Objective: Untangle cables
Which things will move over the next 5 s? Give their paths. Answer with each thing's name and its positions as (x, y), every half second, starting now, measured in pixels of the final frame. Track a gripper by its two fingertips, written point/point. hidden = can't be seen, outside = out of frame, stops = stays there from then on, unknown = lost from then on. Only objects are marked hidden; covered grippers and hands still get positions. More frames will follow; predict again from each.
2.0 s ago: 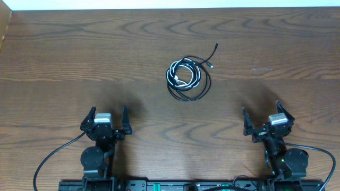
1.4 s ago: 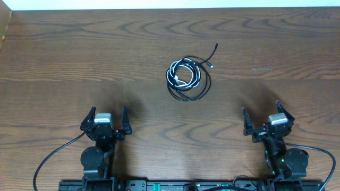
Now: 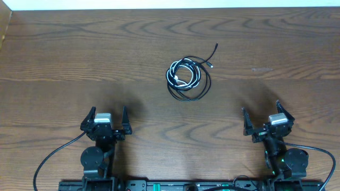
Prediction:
robot's left gripper: (96, 108)/(125, 108) (96, 108)/(125, 108) (96, 108)/(125, 108) (96, 108)/(125, 108) (96, 108)/(125, 108) (96, 108)/(125, 108) (96, 108)/(125, 108) (98, 108)/(126, 108) (103, 101)/(131, 103) (110, 75)/(138, 80) (138, 50)/(165, 56)
robot's right gripper: (245, 110)/(274, 103) (245, 110)/(274, 103) (245, 110)/(274, 103) (245, 110)/(274, 103) (245, 110)/(274, 103) (245, 110)/(274, 103) (245, 110)/(274, 103) (245, 110)/(274, 103) (244, 108)/(273, 100) (249, 84)/(277, 75) (246, 55)/(271, 47)

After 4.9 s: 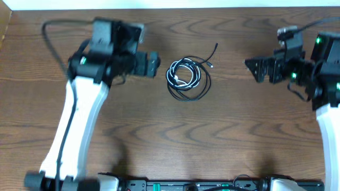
black cable: (191, 77) (191, 77) (191, 77) (191, 77) (192, 77) (189, 74) (187, 71) (184, 68) (181, 69) (188, 69) (210, 66)
white cable: (183, 74) (183, 74) (183, 74) (183, 74) (184, 75) (184, 70) (183, 65) (182, 60) (182, 61) (183, 62) (186, 60)
robot's left gripper: (133, 56)/(160, 61) (148, 55)/(172, 57) (153, 62)/(175, 62) (157, 74)/(174, 72) (166, 74)/(174, 74) (176, 76)/(177, 76) (177, 53)/(178, 53) (180, 51)/(181, 50) (180, 51)/(181, 51) (181, 51)/(181, 51) (167, 50)/(168, 50)
robot's right gripper: (246, 60)/(271, 52) (244, 58)/(267, 53) (244, 58)/(267, 53) (244, 58)/(267, 53) (244, 58)/(267, 53) (232, 58)/(252, 53) (214, 50)/(227, 51) (201, 57)/(211, 59) (185, 60)/(193, 63) (197, 64)/(197, 64) (257, 65)/(257, 65)

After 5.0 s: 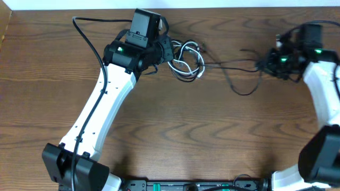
black cable: (210, 66) (186, 76) (183, 76) (182, 68) (180, 63) (186, 56) (200, 60) (192, 62) (188, 64) (187, 64) (183, 64)
white cable: (186, 60) (161, 69) (160, 68) (169, 59) (172, 54) (170, 62) (168, 73) (170, 67) (178, 65) (182, 59) (178, 55)
robot's left gripper: (167, 50)/(168, 50) (162, 50)/(163, 50) (166, 47)/(167, 47) (172, 39)/(173, 38) (175, 38)/(176, 38) (159, 44)/(160, 44) (152, 55)/(153, 55) (153, 55)/(154, 54) (176, 44)/(177, 44) (185, 34)/(186, 34) (185, 34)/(186, 34)
robot's right gripper: (257, 65)/(257, 65) (278, 67)/(287, 73) (250, 60)/(268, 66) (202, 76)/(218, 63) (180, 78)/(188, 67) (217, 47)/(217, 47) (298, 32)/(298, 32) (293, 35)/(293, 35) (232, 45)/(232, 45) (200, 59)/(201, 59) (198, 60)/(204, 57)

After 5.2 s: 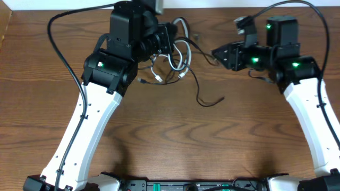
black cable: (182, 64) (176, 61) (175, 61) (168, 67) (163, 73) (165, 75) stops
white cable: (175, 55) (167, 55) (172, 56) (168, 66) (160, 71) (160, 73) (159, 76) stops
robot's left gripper: (173, 28)/(174, 28) (167, 23)/(167, 23) (164, 22)/(165, 21) (167, 38)/(168, 37) (159, 40)/(160, 40) (159, 44)/(160, 44) (158, 49)/(159, 48) stops
robot's right gripper: (213, 53)/(220, 52) (209, 55)/(220, 52) (196, 66)/(208, 60) (195, 80)/(205, 74) (197, 80)/(209, 72) (205, 72)/(218, 76) (198, 76)/(217, 86) stops

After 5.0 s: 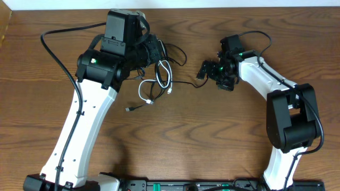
black cable: (164, 76) (164, 76) (164, 76) (164, 76) (164, 76) (164, 76) (164, 76) (164, 76) (166, 75) (168, 74) (185, 58)
white cable: (159, 77) (158, 77) (158, 77) (158, 77) (158, 77) (158, 77) (158, 77) (158, 77) (160, 76) (163, 75) (178, 54)
robot's left gripper: (158, 49)/(159, 48) (158, 49)/(159, 48) (158, 49)/(159, 48) (158, 49)/(159, 48) (158, 49)/(159, 48) (158, 49)/(159, 48) (158, 49)/(159, 48) (158, 48)/(159, 48) (157, 52)/(158, 51) (160, 51)/(161, 51) (179, 26)/(180, 26)
robot's right gripper: (198, 76)/(217, 86) (198, 76)/(217, 86) (198, 76)/(217, 86) (198, 76)/(217, 86) (198, 76)/(217, 86) (198, 76)/(217, 86) (198, 76)/(217, 86) (198, 76)/(217, 86) (198, 76)/(217, 86) (192, 71)/(210, 80) (203, 69)/(209, 74)

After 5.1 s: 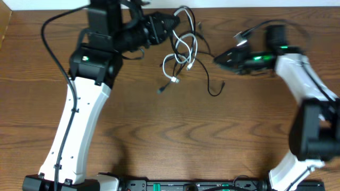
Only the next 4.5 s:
black cable: (189, 54) (178, 54) (178, 64) (179, 71) (174, 77) (171, 79) (171, 81) (173, 84) (181, 79) (197, 77)
white cable: (181, 49) (174, 50) (175, 59) (174, 67) (167, 75) (163, 80) (165, 83) (168, 86) (178, 80) (203, 83)
robot's left gripper: (177, 19)/(177, 19) (172, 17)/(173, 17) (173, 28)/(174, 27) (174, 33)/(175, 32) (168, 45)/(169, 45) (162, 51)/(163, 50) (168, 56)/(169, 56) (178, 66)/(179, 65) (182, 66)/(183, 65) (156, 66)/(158, 65)
robot's right gripper: (215, 59)/(221, 64) (210, 54)/(221, 48) (203, 52)/(219, 44) (188, 57)/(201, 48) (197, 45)/(197, 45) (192, 56)/(203, 52) (178, 76)/(187, 63) (171, 68)/(177, 57) (181, 57)/(181, 57) (220, 55)/(220, 55)

